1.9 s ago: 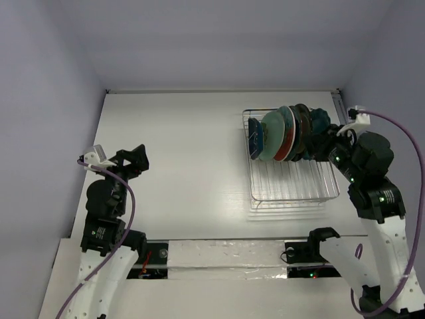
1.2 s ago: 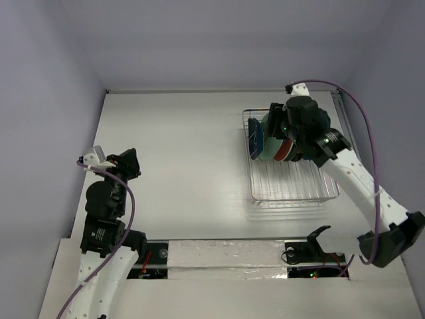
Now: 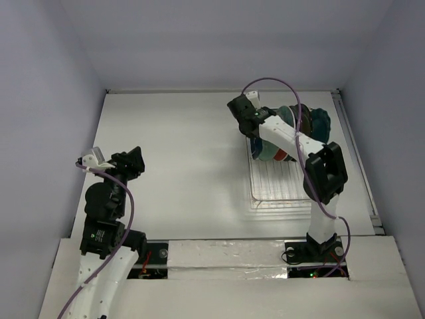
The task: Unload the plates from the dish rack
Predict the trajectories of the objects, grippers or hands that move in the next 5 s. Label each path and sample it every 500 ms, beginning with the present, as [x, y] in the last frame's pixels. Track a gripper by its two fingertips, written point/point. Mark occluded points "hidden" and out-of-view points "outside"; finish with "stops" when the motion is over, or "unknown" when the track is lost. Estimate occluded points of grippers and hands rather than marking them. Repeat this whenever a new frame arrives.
dark blue leaf-shaped plate: [256, 138] [260, 122] [221, 166] [197, 191] [200, 193] stops
light green flower plate: [270, 136] [270, 136] [270, 136] [270, 136] [270, 136] [270, 136] [270, 136] [270, 136] [270, 135] [266, 134] [230, 124]
right gripper: [252, 136]/[257, 136] [259, 122]/[264, 122] [229, 156]/[231, 163] [203, 176]/[205, 184] [207, 184]/[208, 193] [210, 182]/[213, 195] [264, 150]/[272, 155] [271, 144]/[279, 147] [275, 139]/[282, 141] [271, 134]/[275, 136] [241, 121]/[244, 125]

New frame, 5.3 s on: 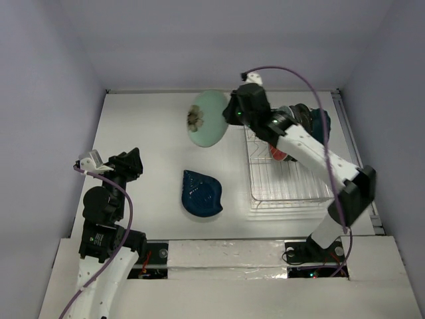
light green flower plate: [209, 118] [175, 137] [166, 144] [169, 149] stops
red and teal floral plate: [282, 134] [282, 134] [282, 134] [282, 134] [282, 134] [282, 134] [282, 133] [282, 127] [254, 111] [175, 139] [169, 141]
right gripper: [223, 114]/[226, 118] [187, 131]/[191, 134] [177, 138]/[181, 141] [184, 142]/[197, 146] [240, 135]/[248, 138] [286, 139]/[294, 143] [283, 139]/[291, 140] [287, 132]/[291, 134] [268, 118]/[271, 124] [189, 140]/[193, 143] [182, 144]/[186, 147]

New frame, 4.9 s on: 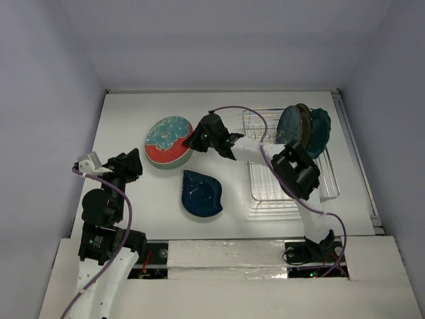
red and teal floral plate: [169, 140] [168, 145] [173, 146] [175, 147] [170, 147] stops
dark teal speckled round plate: [290, 133] [290, 133] [290, 133] [290, 133] [290, 133] [290, 133] [290, 133] [290, 133] [282, 128] [246, 114] [185, 141]
right gripper: [182, 144]/[186, 146] [181, 148]/[185, 150] [184, 150]/[193, 151] [189, 151]/[199, 153] [189, 150]/[200, 150] [248, 131]/[257, 135] [293, 131]/[301, 135] [295, 134]/[302, 136] [290, 130]/[294, 132] [262, 118]/[265, 122] [200, 143]/[204, 146]

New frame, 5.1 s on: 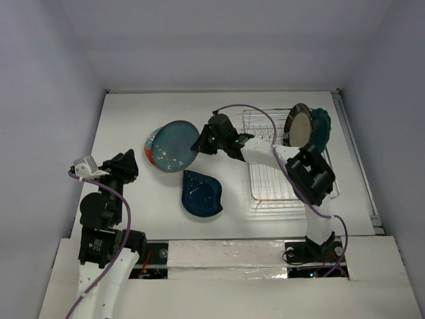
cream plate with dark striped rim: [297, 132] [297, 132] [297, 132] [297, 132] [298, 132] [300, 130] [301, 119] [230, 132] [181, 142] [173, 146] [169, 146]
right gripper: [191, 148]/[195, 150] [185, 150]/[189, 153] [186, 145]/[201, 150] [233, 147]/[243, 149] [298, 129]/[307, 133] [302, 135]/[309, 136] [305, 127]/[310, 129] [241, 137]/[246, 139] [193, 145]/[201, 148] [187, 149]/[202, 153] [242, 142]/[252, 145]

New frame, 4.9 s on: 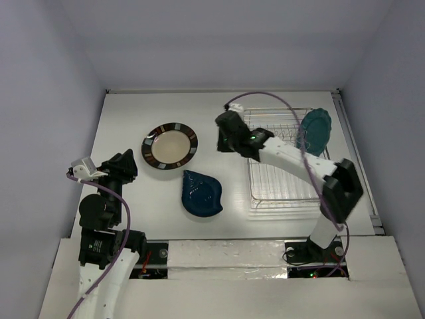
teal scalloped plate: [314, 134] [314, 134] [314, 133] [316, 130] [309, 116] [231, 109] [177, 139] [170, 143] stops
right gripper: [218, 150]/[228, 152] [302, 126]/[313, 133] [315, 135]/[322, 138] [318, 133]/[323, 135] [314, 121]/[318, 125] [247, 118]/[251, 123] [192, 143]/[196, 146] [180, 146]/[189, 151] [188, 145]/[201, 154] [219, 146]/[228, 157] [286, 137]/[299, 165]

